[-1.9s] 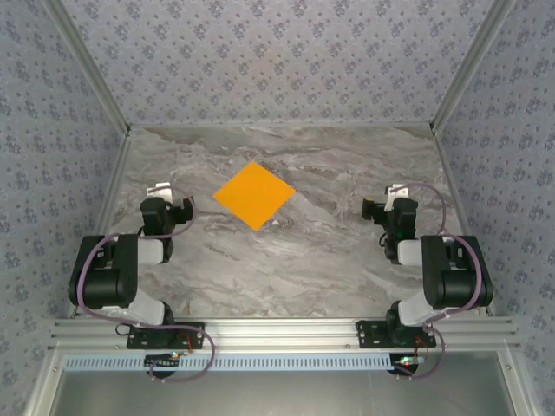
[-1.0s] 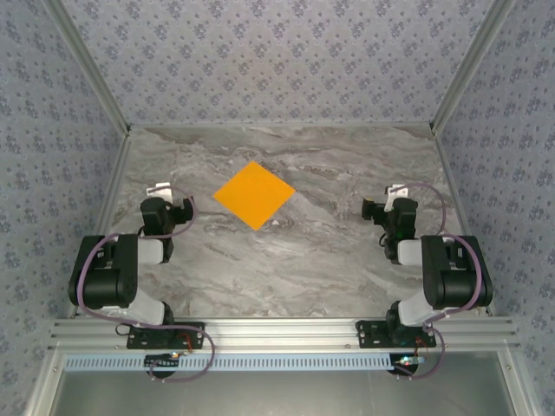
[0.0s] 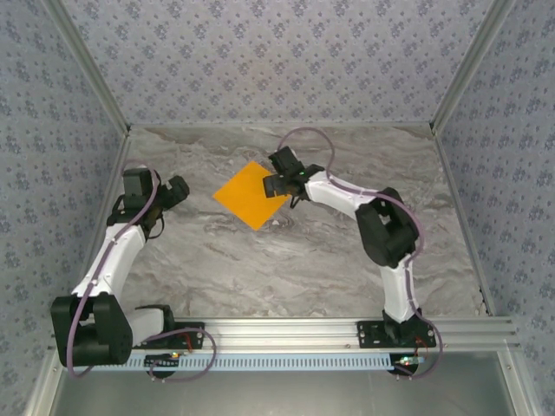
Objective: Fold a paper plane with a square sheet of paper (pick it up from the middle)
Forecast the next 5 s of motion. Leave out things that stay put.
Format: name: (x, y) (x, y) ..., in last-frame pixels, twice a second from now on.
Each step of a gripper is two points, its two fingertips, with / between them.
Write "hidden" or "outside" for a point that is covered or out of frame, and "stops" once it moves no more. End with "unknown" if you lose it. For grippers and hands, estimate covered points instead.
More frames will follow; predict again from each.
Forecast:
orange paper sheet: (254, 195) (255, 195) (274, 208) (299, 228) (304, 234) (307, 238) (308, 237) (294, 240) (268, 231) (281, 237) (282, 237)
robot's left gripper: (154, 201)/(180, 185) (163, 204)/(188, 188) (168, 206)/(192, 191) (196, 215)/(220, 202) (207, 225)/(231, 212) (207, 227)/(231, 214) (207, 227)/(231, 215) (210, 235)/(233, 221) (231, 234)/(246, 219) (246, 243)/(261, 230) (249, 240)/(261, 231)
robot's right gripper: (272, 186)/(300, 180) (264, 191)/(285, 187) (284, 199)/(304, 200) (316, 239)/(339, 242) (293, 226)/(322, 220) (294, 243)/(321, 232) (298, 241)/(319, 234) (290, 243)/(295, 242) (269, 228)/(273, 230) (287, 237)/(299, 241) (287, 237)/(302, 240)

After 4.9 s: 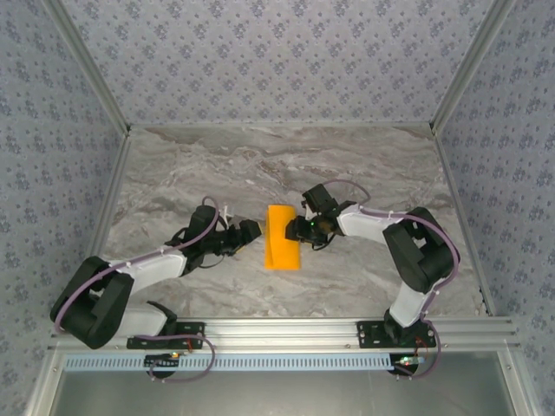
robot's left gripper: (249, 241)/(262, 231) (254, 234)/(264, 227) (258, 232)/(266, 226) (260, 232)/(267, 227) (267, 231)/(271, 228) (270, 234)/(272, 233) stops
robot's right gripper: (288, 237)/(301, 240) (285, 239)/(303, 241) (287, 239)/(304, 243) (286, 239)/(305, 243) (287, 240)/(305, 244) (287, 240)/(305, 244) (286, 240)/(305, 244) (289, 234)/(310, 240) (299, 225)/(299, 225) (280, 232)/(281, 232) (281, 233)/(282, 233)

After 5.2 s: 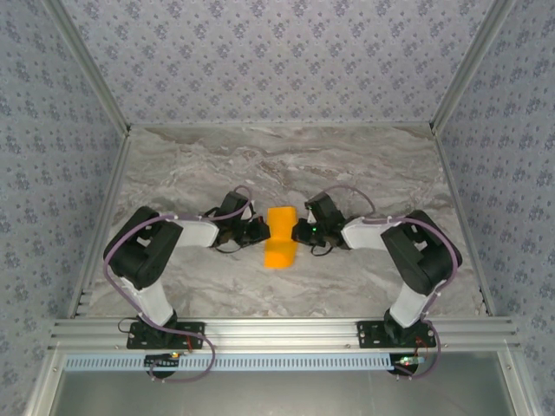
robot's right gripper: (293, 236)/(294, 236) (283, 227)/(284, 227) (300, 231)/(300, 231) (279, 220)/(280, 220) (299, 213)/(299, 213) (276, 214)/(277, 214) (302, 202)/(302, 203) (284, 228)/(284, 228) (291, 249)/(291, 249) (286, 242)/(286, 242) (284, 256)/(285, 256)

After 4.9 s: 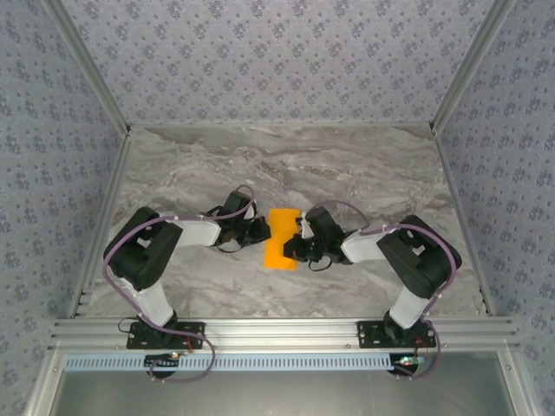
orange paper sheet: (282, 238) (279, 238) (272, 237) stops
robot's left gripper: (267, 238)/(267, 238) (265, 238)/(265, 238) (260, 232)/(260, 232) (253, 236)/(255, 235) (277, 248)/(277, 248) (283, 248)/(283, 248) (282, 252)/(282, 252) (281, 253)/(281, 253) (280, 253)/(280, 253) (282, 222)/(283, 221) (280, 227)/(280, 227)
robot's right gripper: (282, 254)/(283, 254) (294, 269)/(295, 269) (290, 228)/(290, 228) (283, 226)/(284, 227) (281, 229)/(282, 230) (280, 232)/(280, 232) (280, 232)/(280, 232) (284, 218)/(285, 218) (293, 206)/(294, 207) (286, 235)/(287, 235) (278, 240)/(278, 241)

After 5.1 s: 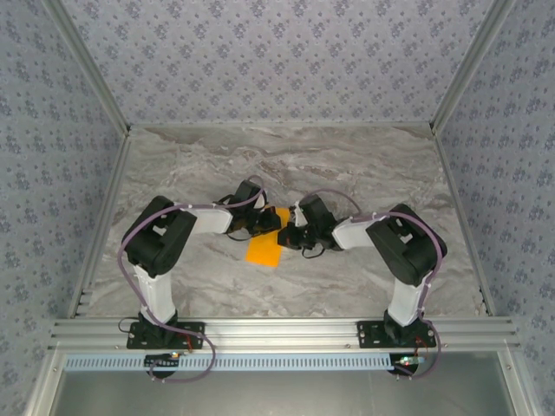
robot's left gripper: (280, 227)/(280, 227) (280, 227)/(280, 227) (279, 226)/(279, 226) (243, 205)/(255, 199) (198, 245)/(222, 229) (204, 247)/(227, 232) stops
robot's right gripper: (276, 242)/(277, 242) (268, 258)/(269, 258) (273, 270)/(274, 270) (275, 240)/(275, 240) (260, 247)/(264, 247) (270, 254)/(285, 248) (257, 266)/(278, 254) (255, 268)/(279, 255) (259, 267)/(281, 255) stops

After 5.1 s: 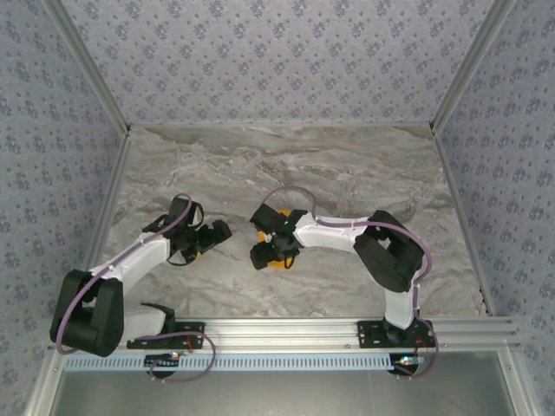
robot's left gripper: (203, 251)/(227, 236) (204, 251)/(227, 236) (205, 252)/(229, 236) (206, 251)/(229, 236) (206, 251)/(229, 235) (206, 251)/(229, 235) (206, 251)/(229, 235) (206, 251)/(229, 236) (207, 252)/(230, 236) (217, 252)/(237, 238) (241, 252)/(249, 246)
robot's right gripper: (260, 263)/(281, 255) (259, 262)/(281, 255) (260, 262)/(281, 255) (259, 264)/(280, 255) (257, 267)/(274, 255) (257, 269)/(270, 260) stops

